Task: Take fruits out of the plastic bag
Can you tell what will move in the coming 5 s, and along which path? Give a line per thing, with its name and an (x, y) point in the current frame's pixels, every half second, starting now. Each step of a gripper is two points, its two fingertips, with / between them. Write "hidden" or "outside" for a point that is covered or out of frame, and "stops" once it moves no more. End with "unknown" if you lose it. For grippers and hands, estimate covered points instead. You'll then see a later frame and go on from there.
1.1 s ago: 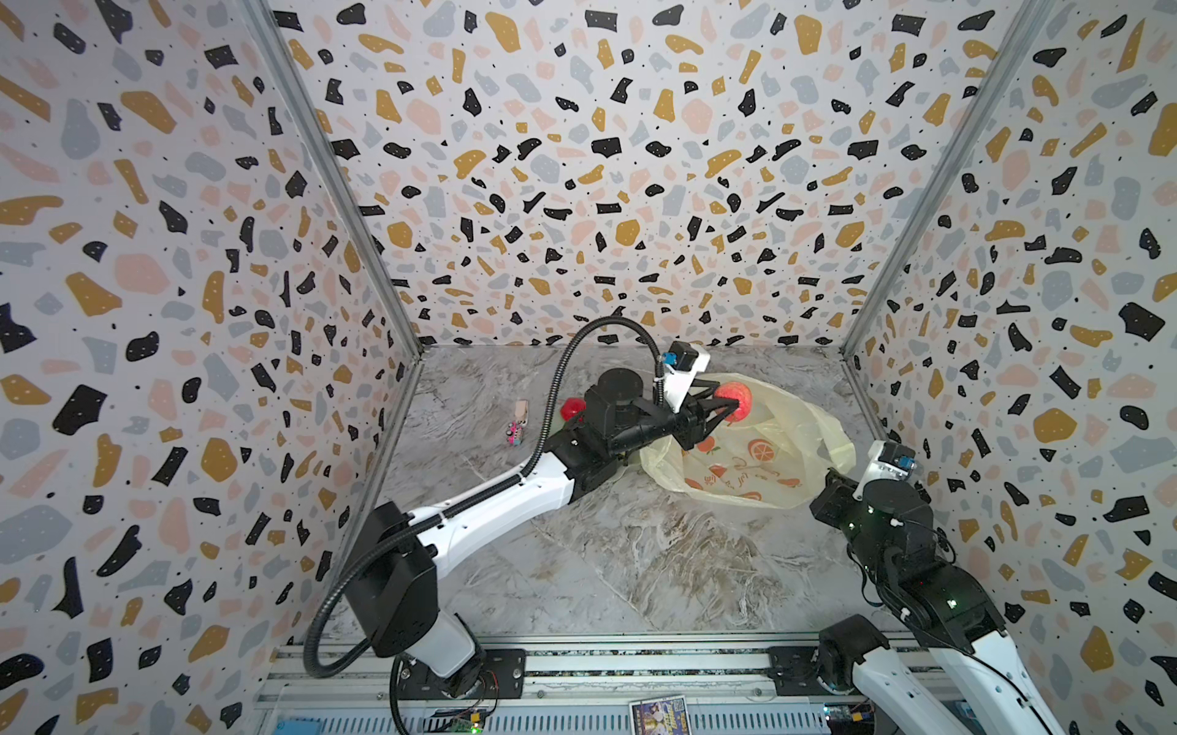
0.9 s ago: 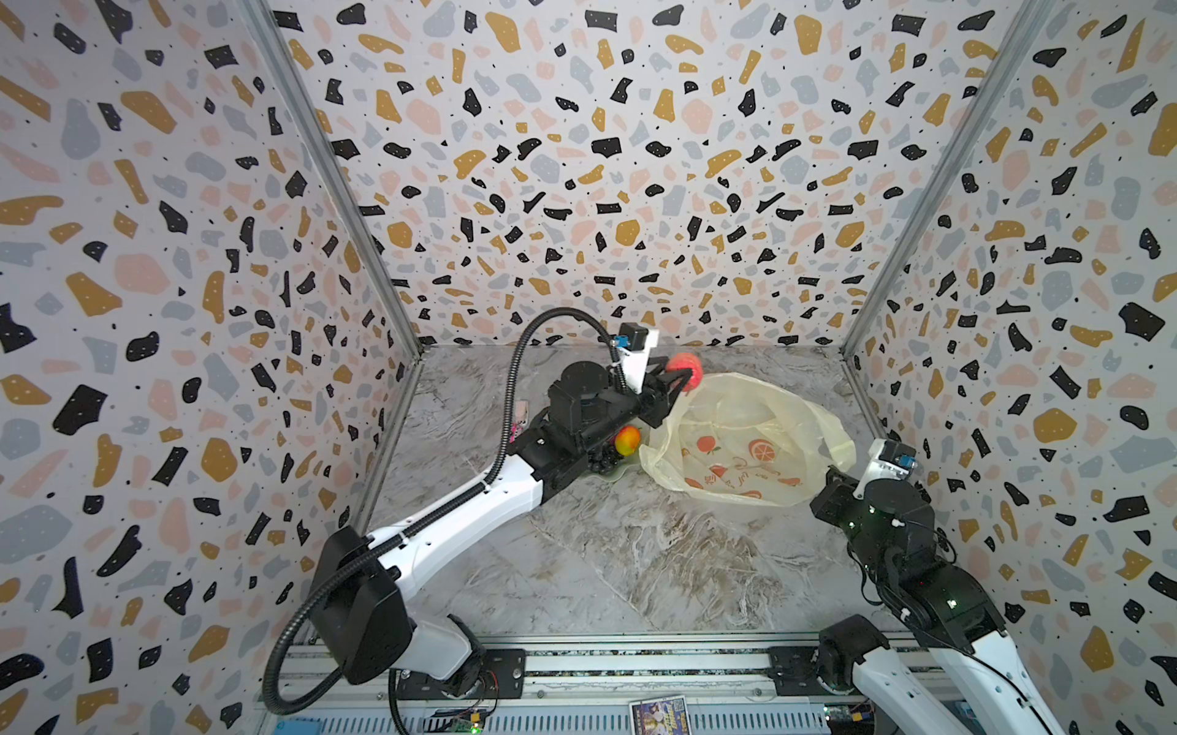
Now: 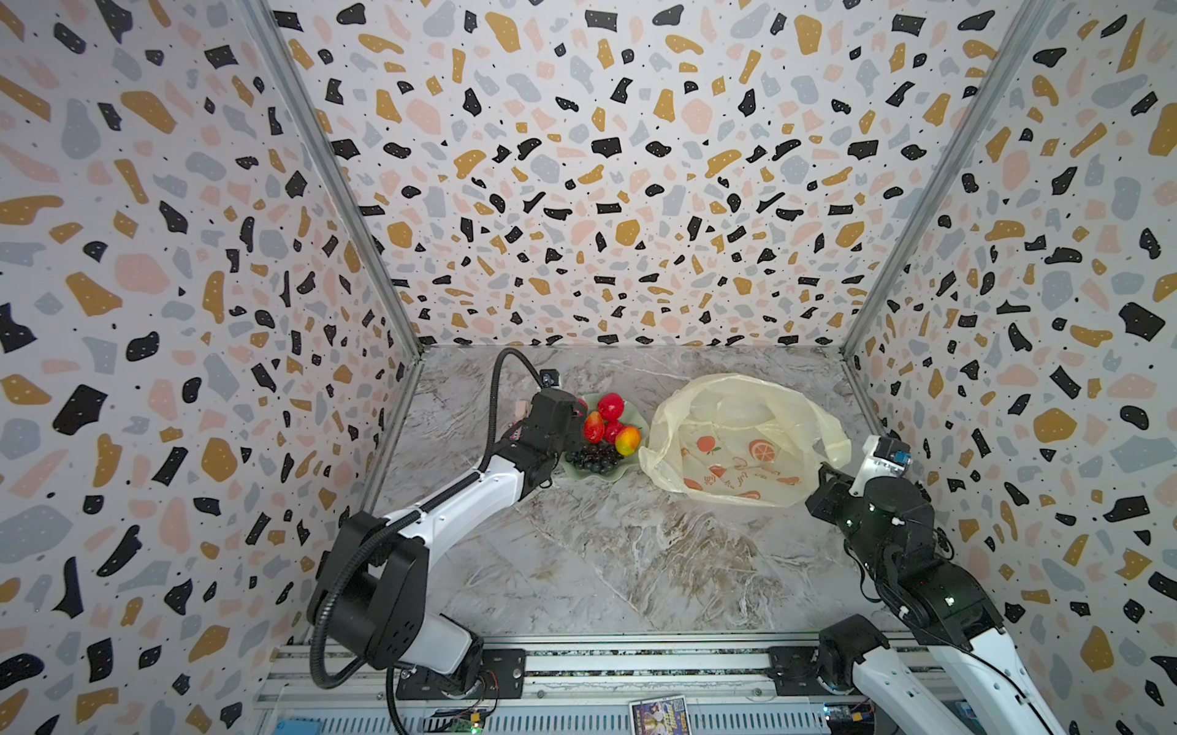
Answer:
robot's left gripper: (548, 419)/(568, 418) (547, 430)/(566, 430) (541, 430)/(574, 428) (552, 385)/(585, 383) (718, 373)/(747, 383) (728, 447)/(752, 459) (732, 407)/(762, 422) (476, 391)/(514, 383) (444, 468)/(483, 459) (454, 466)/(495, 460) (450, 465)/(497, 458)
robot's right gripper: (823, 468)/(824, 469) (822, 470)/(822, 471) (823, 472)/(823, 472) (823, 485)/(824, 486) (834, 502)/(840, 507) (829, 468)/(865, 491) (824, 433)/(863, 454) (802, 453)/(843, 462) (795, 449)/(838, 451) (785, 461)/(827, 457) (779, 445)/(826, 447)

